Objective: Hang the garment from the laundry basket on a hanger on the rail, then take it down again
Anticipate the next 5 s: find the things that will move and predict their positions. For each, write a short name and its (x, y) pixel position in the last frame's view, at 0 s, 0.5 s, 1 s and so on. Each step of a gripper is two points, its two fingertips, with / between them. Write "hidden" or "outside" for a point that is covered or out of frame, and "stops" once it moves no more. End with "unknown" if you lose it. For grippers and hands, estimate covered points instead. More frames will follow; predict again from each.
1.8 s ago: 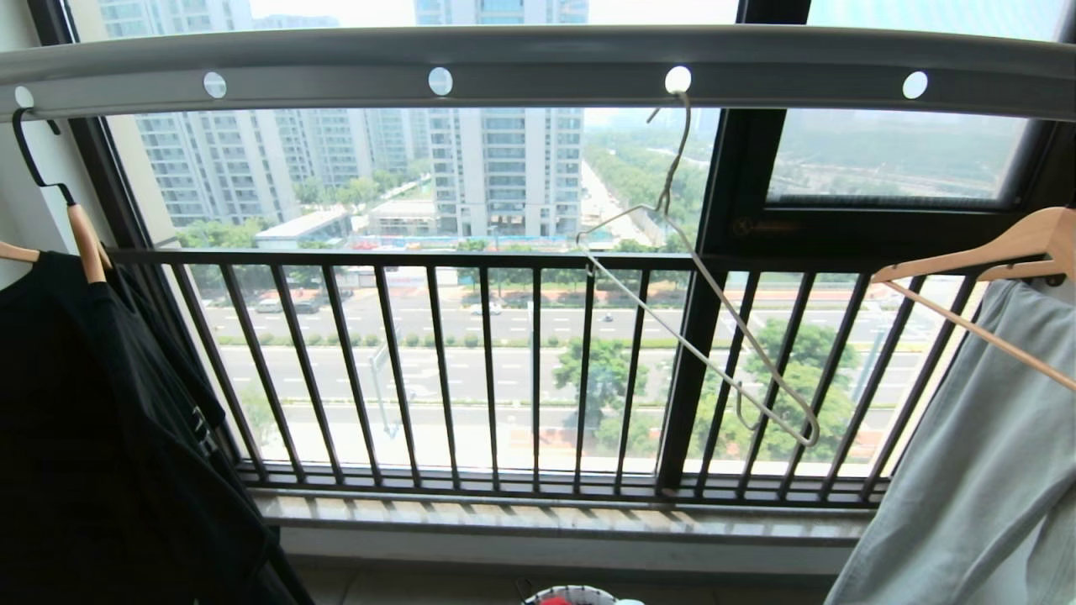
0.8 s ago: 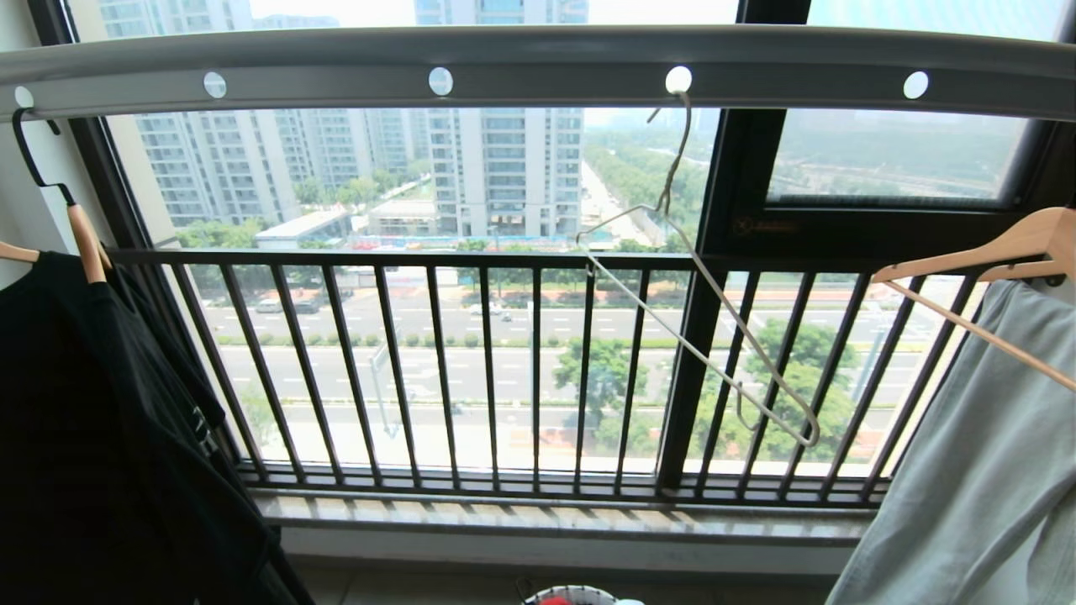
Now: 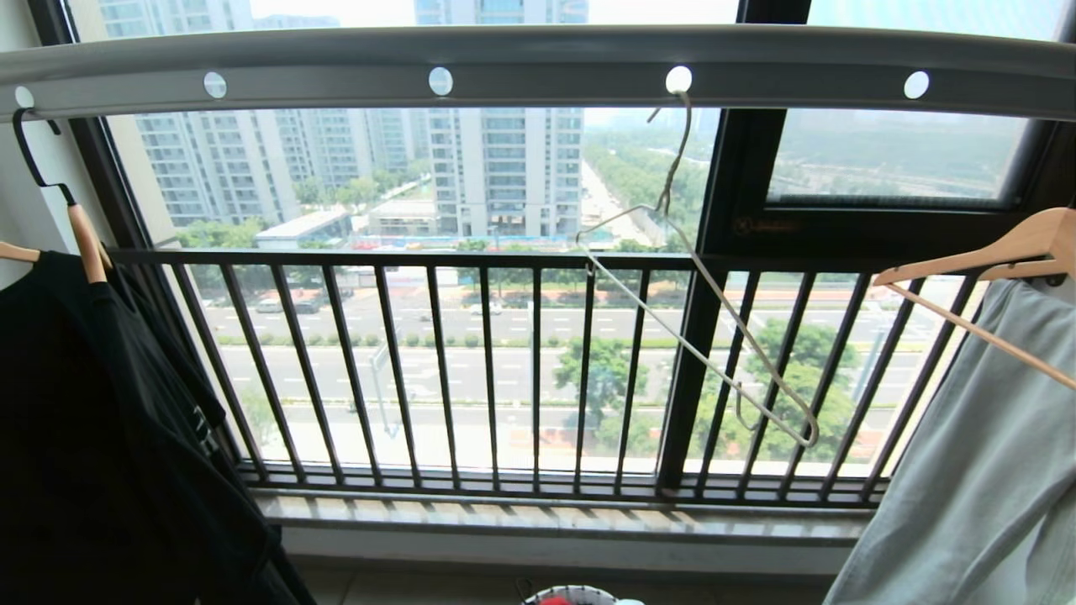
white wire hanger: (699, 296) (699, 296) (699, 296) (699, 296) (699, 296) (699, 296) (697, 293) (694, 289) (708, 285) (732, 280) (755, 274)
robot's right gripper: outside outside outside (864, 241)/(865, 241) (722, 262)/(773, 248) (664, 301)/(737, 272) (645, 330)/(723, 294) (659, 320)/(703, 298) (679, 310)/(691, 304) (689, 307)/(702, 301) (714, 301)/(727, 295)

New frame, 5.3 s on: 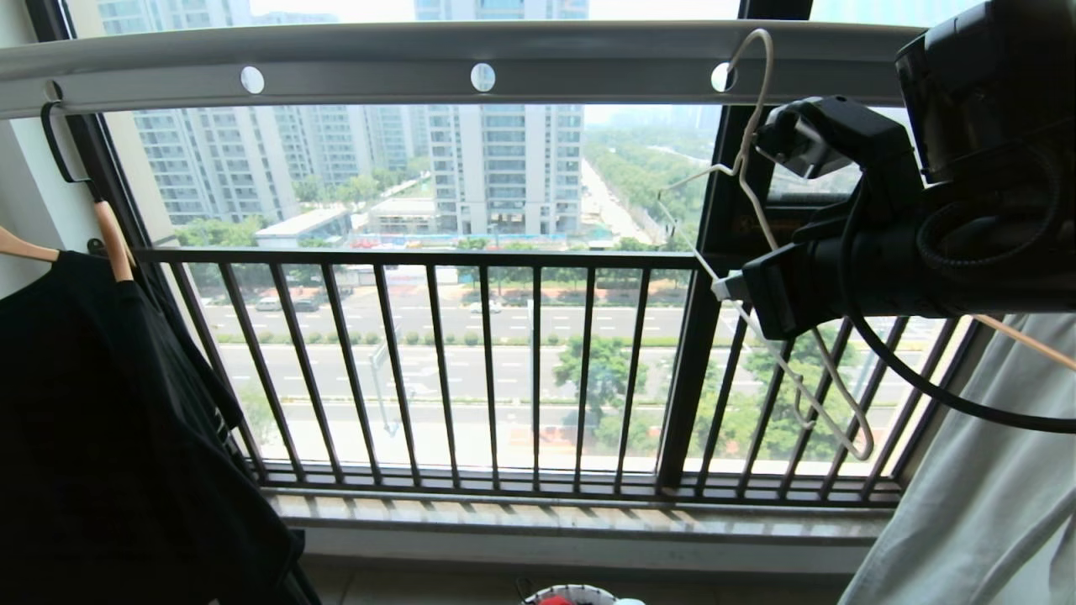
white wire hanger: (768, 269) (789, 247) (804, 264) (818, 285) (826, 298) (802, 279) (815, 297) (838, 293) (843, 298) stops
robot's right gripper: (724, 292)/(738, 286) (743, 255)/(748, 252) (776, 231)/(782, 229) (829, 292)/(832, 290) (828, 335)/(830, 332) (790, 308)/(793, 306) (812, 325)/(814, 323) (824, 322)/(826, 320) (838, 323)/(840, 321) (832, 335)/(834, 333) (832, 337)/(834, 335)

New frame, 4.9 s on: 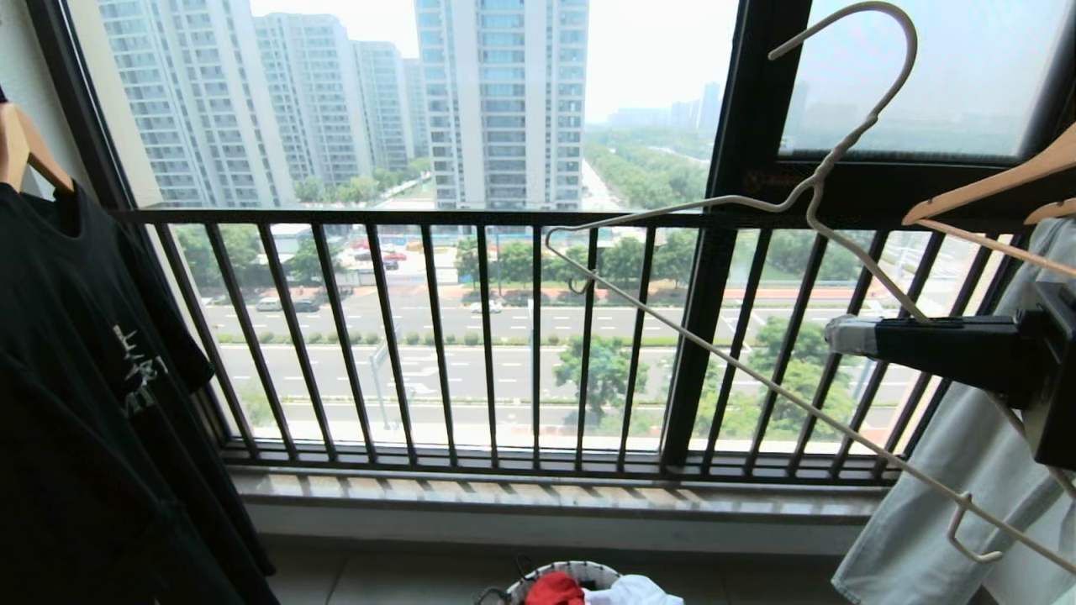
white wire hanger: (844, 302) (844, 295) (843, 296) (845, 295) (855, 285) (865, 273) (876, 259) (892, 246) (901, 230) (907, 224) (909, 225)
red shirt: (555, 592) (556, 584) (559, 573) (562, 562) (564, 550) (565, 541) stops
robot's right gripper: (831, 337)/(833, 335) (831, 329)/(832, 327) (829, 333)/(831, 331) (831, 330)/(833, 328) (844, 320)/(845, 317) (855, 312)/(857, 310) (868, 296)/(870, 294) (895, 284)/(896, 282) (900, 267)/(901, 266) (905, 263)/(906, 262) (909, 265)/(910, 263)

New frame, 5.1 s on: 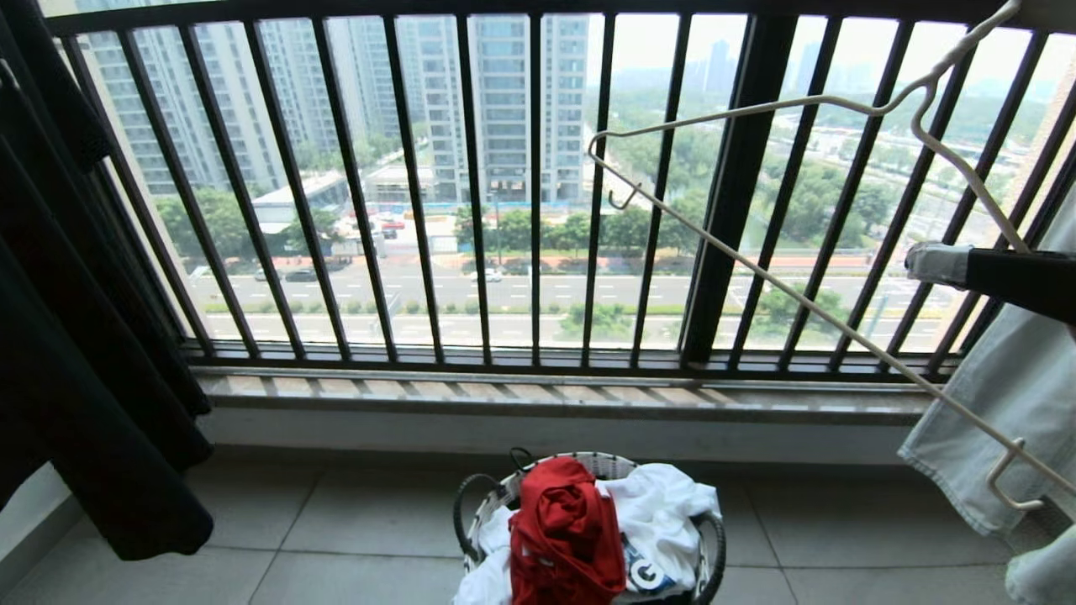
white wire hanger: (910, 225) (922, 220) (917, 225) (897, 238) (890, 242) (887, 246) (892, 237) (900, 228) (897, 226) (862, 241) (844, 237)
red shirt: (565, 534) (565, 524) (568, 514) (571, 505) stops
robot's left gripper: outside outside outside outside outside outside outside outside (259, 431)/(262, 432) (458, 439)/(483, 446) (479, 454)/(535, 466)
robot's right gripper: (909, 265)/(910, 264) (930, 257)/(931, 256) (926, 264)/(926, 262) (895, 279)/(896, 277) (892, 281)/(893, 279) (888, 285)/(889, 283) (890, 278)/(892, 276) (898, 267)/(900, 266) (903, 259)/(905, 258) (855, 263)/(857, 262) (834, 267)/(837, 266)

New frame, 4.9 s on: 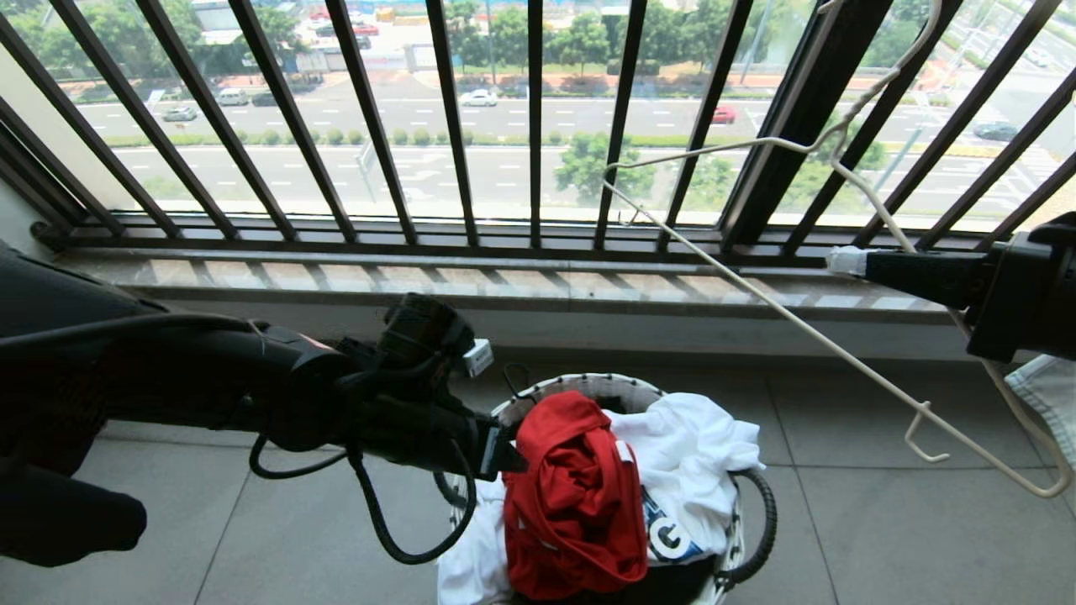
white wire hanger: (844, 237) (846, 235) (846, 234) (846, 233) (849, 231) (848, 232) (850, 231) (851, 230) (859, 225) (866, 221) (858, 227)
red shirt: (573, 497) (573, 497) (573, 497) (571, 499) (561, 504) (550, 510) stops
robot's left gripper: (479, 455)/(532, 466) (486, 465)/(552, 480) (473, 464)/(544, 482) (498, 494)/(529, 506) (492, 551)/(495, 553) (445, 530)/(447, 532) (446, 541)/(448, 543) (426, 518)/(469, 552) (449, 493)/(486, 520) (499, 462)/(501, 464) (493, 429)/(528, 467)
robot's right gripper: (834, 267)/(837, 266) (835, 265)/(838, 264) (836, 265)/(838, 264) (837, 264)/(839, 263) (840, 261)/(843, 260) (839, 263)/(842, 262) (841, 261)/(844, 260) (842, 260)/(845, 260) (853, 253)/(856, 252) (856, 252)/(859, 251) (846, 260)/(849, 259)

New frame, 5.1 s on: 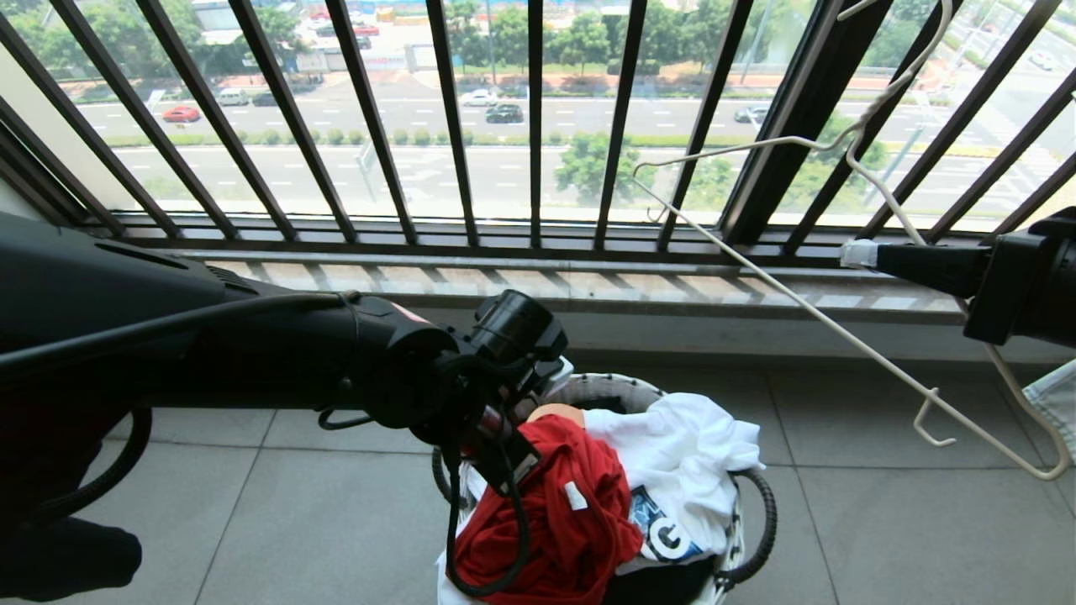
white wire hanger: (856, 229) (858, 228) (859, 227) (859, 227) (859, 227) (859, 226) (861, 222) (861, 222) (864, 224) (872, 252) (873, 287)
red shirt: (545, 513) (545, 513) (545, 513) (545, 513) (545, 513) (545, 512) (545, 511) (545, 509) (546, 506) (546, 496) (546, 487)
robot's left gripper: (490, 427)/(530, 472) (503, 430)/(555, 488) (493, 416)/(547, 476) (473, 394)/(532, 451) (465, 392)/(523, 450) (473, 403)/(528, 465) (490, 399)/(545, 455) (497, 408)/(536, 448) (502, 403)/(505, 406) (496, 379)/(500, 381) (502, 351)/(505, 353)
robot's right gripper: (848, 259)/(851, 258) (851, 257)/(854, 257) (852, 256)/(855, 256) (852, 257)/(855, 256) (852, 256)/(855, 256) (853, 253)/(855, 253) (853, 252)/(856, 251) (854, 252)/(857, 251) (855, 250)/(858, 250) (860, 269)/(863, 269) (856, 306)/(859, 306)

